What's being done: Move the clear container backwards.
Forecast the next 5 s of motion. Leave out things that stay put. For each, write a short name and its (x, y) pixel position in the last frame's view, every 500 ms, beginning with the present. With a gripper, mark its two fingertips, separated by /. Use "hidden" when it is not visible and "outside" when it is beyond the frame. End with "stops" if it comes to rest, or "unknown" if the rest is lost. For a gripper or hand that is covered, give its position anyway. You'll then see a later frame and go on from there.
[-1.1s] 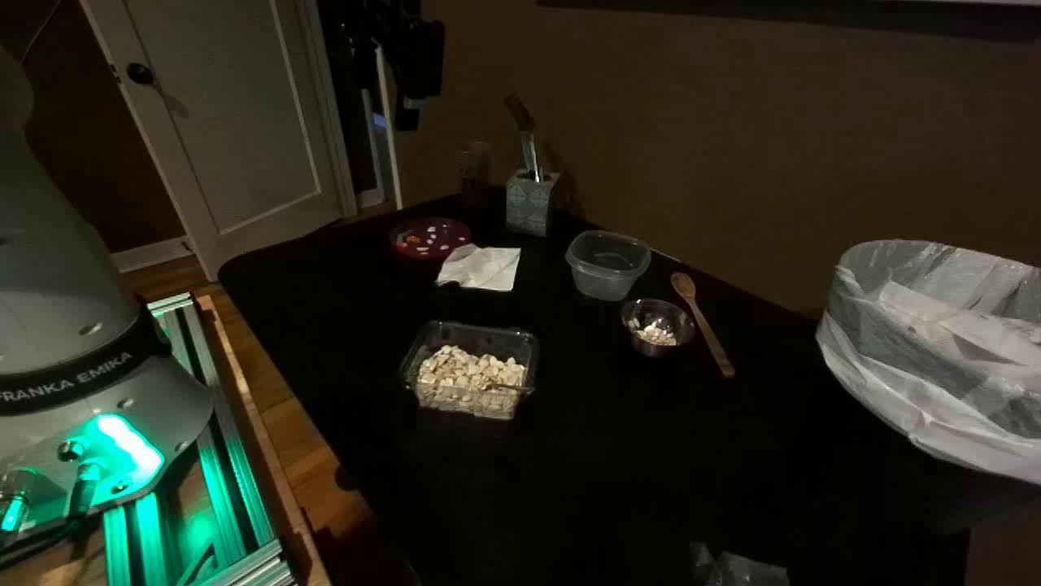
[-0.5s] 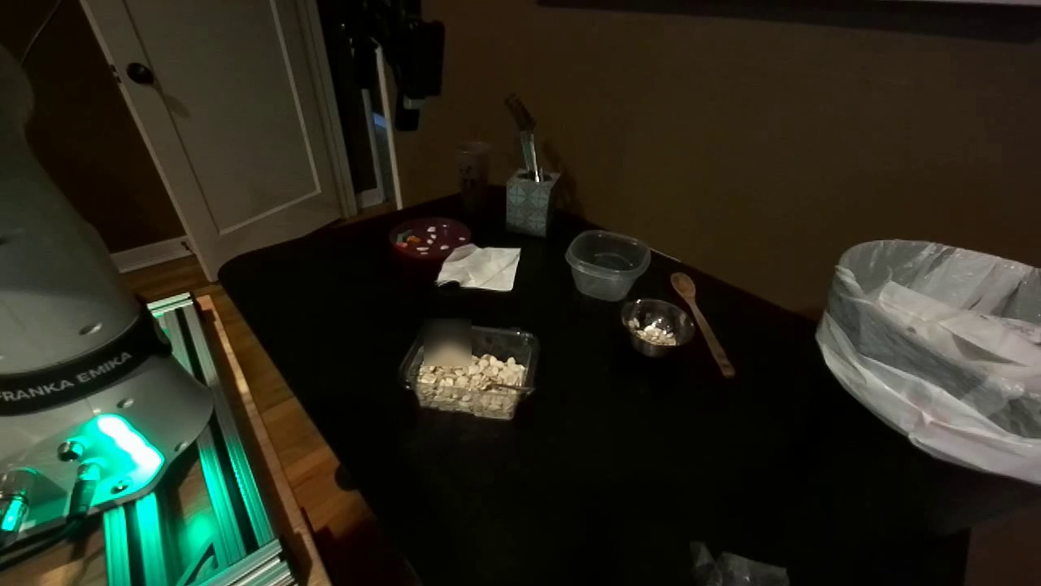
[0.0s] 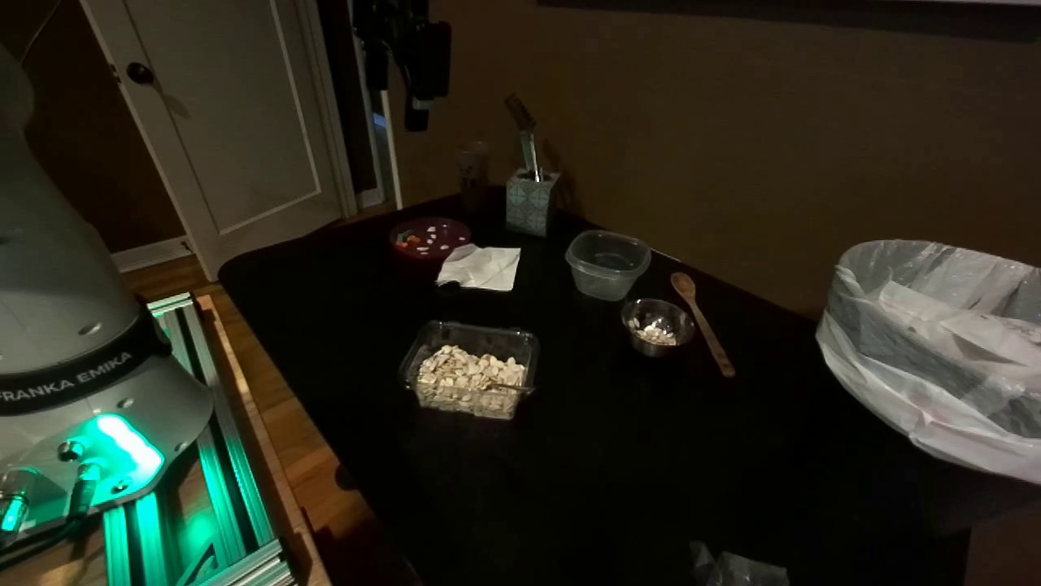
clear container with oats: (470, 370) (470, 370) (470, 370) (470, 370) (470, 370) (470, 370) (470, 370) (471, 368) (472, 366) (471, 361) (465, 345)
gripper: (415, 130)/(378, 93) (470, 197)/(454, 164) (457, 263)/(454, 229) (468, 271)/(467, 237) (478, 308)/(484, 276) (478, 325)/(485, 296) (494, 334)/(500, 307) (496, 351)/(502, 332) (495, 349)/(496, 345) (493, 343)/(493, 341) (491, 336)/(492, 335)

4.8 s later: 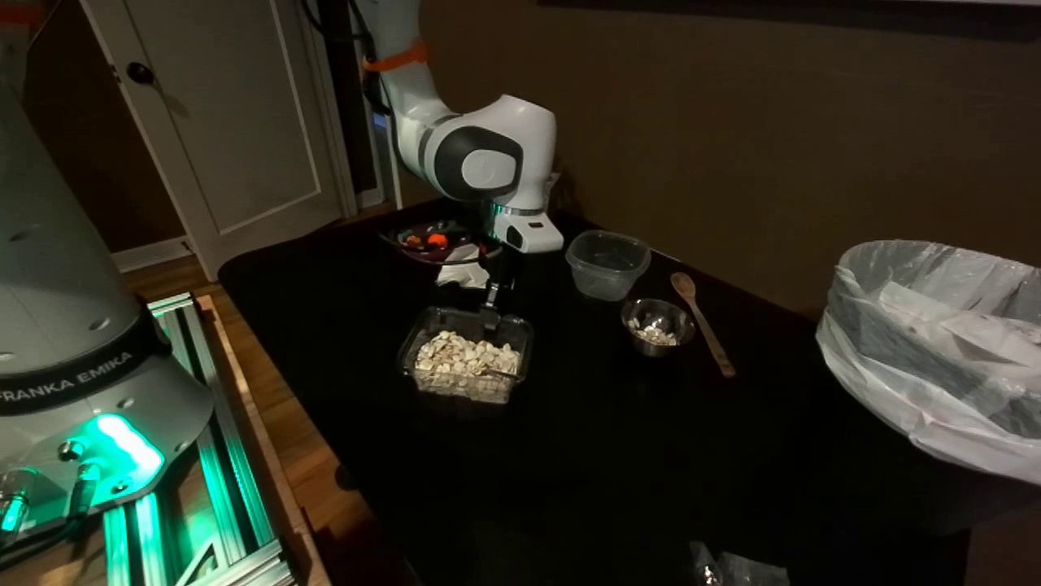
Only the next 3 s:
clear container with oats: (467, 353) (462, 333) (468, 327) (475, 321) stops
gripper: (491, 336)/(492, 335) (487, 322)/(488, 320) (492, 300)/(493, 298) (505, 299)/(506, 297) (509, 297)/(515, 293) (514, 289)/(540, 271) (500, 310)/(522, 277)

